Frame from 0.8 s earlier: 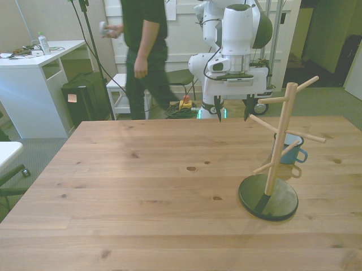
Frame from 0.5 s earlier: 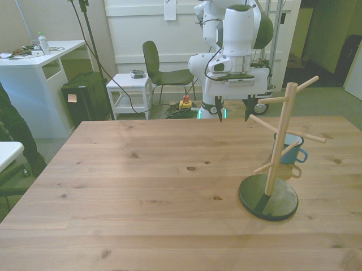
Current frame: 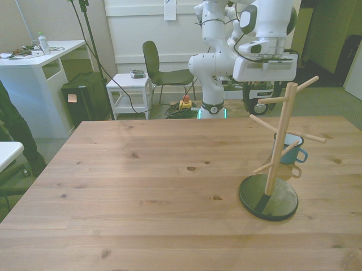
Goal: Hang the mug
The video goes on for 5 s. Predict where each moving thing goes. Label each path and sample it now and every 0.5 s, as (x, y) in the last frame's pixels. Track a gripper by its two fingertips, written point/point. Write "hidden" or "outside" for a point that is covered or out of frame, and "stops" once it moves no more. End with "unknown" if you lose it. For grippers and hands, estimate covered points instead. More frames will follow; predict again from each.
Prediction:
blue enamel mug: (289, 148) (289, 148) (289, 148) (289, 148) (289, 148) (290, 148) (289, 146) (287, 140) (291, 138) (295, 137) (294, 138)
robot gripper: (247, 111)/(271, 111) (274, 126)/(294, 125) (287, 137)/(305, 135) (292, 143)/(309, 141) (293, 145)/(305, 146) (294, 145)/(301, 146) (294, 143)/(298, 144) (294, 137)/(298, 137) (297, 136)/(301, 136) (301, 136)/(304, 136) (300, 138)/(304, 138)

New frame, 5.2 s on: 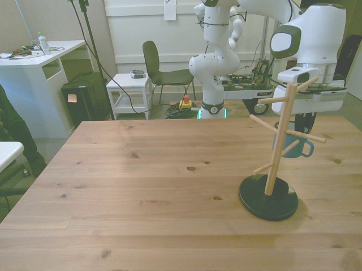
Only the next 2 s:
blue enamel mug: (292, 139) (291, 138) (284, 138) (277, 140) (276, 142)
robot gripper: (299, 139)/(303, 139) (297, 137)/(301, 137) (291, 137)/(295, 137) (287, 140)/(290, 140) (286, 142)/(289, 142)

